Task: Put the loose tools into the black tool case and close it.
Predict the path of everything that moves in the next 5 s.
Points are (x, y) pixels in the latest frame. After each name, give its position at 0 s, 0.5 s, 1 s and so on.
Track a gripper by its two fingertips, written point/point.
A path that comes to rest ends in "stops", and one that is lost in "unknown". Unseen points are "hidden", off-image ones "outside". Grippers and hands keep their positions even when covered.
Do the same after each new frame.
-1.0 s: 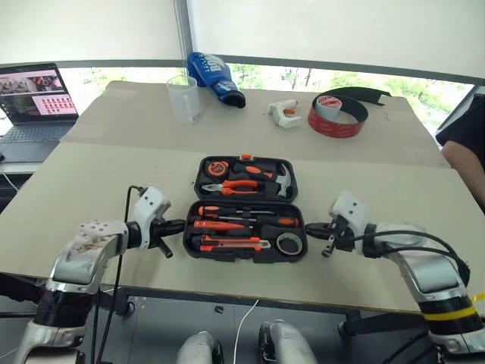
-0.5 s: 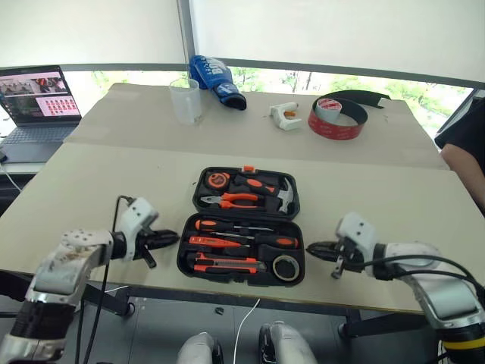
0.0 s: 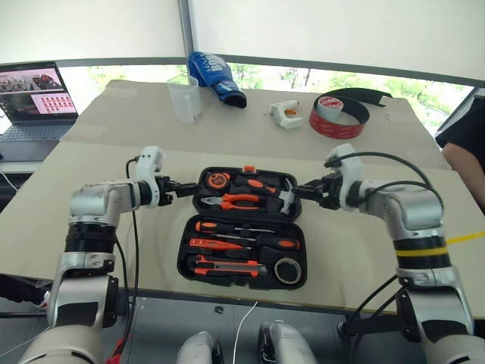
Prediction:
black tool case with orange latch: (244, 227) (244, 226) (245, 219) (242, 193) (239, 200) (248, 225) (248, 224) (250, 225) (251, 226) stops
left gripper: (198, 185)/(197, 190) (207, 185)/(206, 192) (200, 177)/(199, 188) (191, 156)/(190, 162) (184, 174)/(183, 180) (111, 190)/(130, 204) (183, 192)/(188, 199) (223, 207)/(221, 211) (249, 220)/(247, 224) (258, 221)/(256, 225) (260, 220)/(259, 225)
right gripper: (293, 189)/(293, 193) (291, 188)/(292, 193) (297, 180)/(297, 187) (299, 159)/(299, 165) (300, 181)/(300, 187) (328, 250)/(321, 270) (297, 247)/(294, 256) (293, 234)/(292, 238) (289, 240)/(289, 244) (282, 253)/(282, 256) (286, 243)/(286, 246)

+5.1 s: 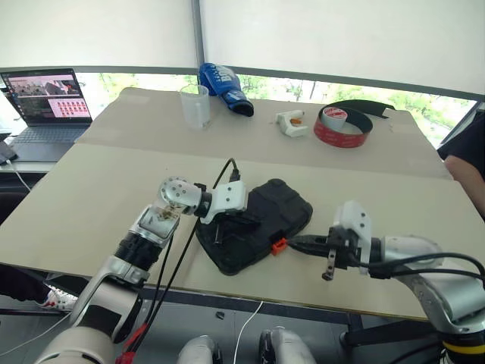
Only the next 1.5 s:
right gripper: (287, 240)/(287, 243) (287, 251)/(287, 254) (280, 262)/(280, 265) (271, 214)/(271, 218)

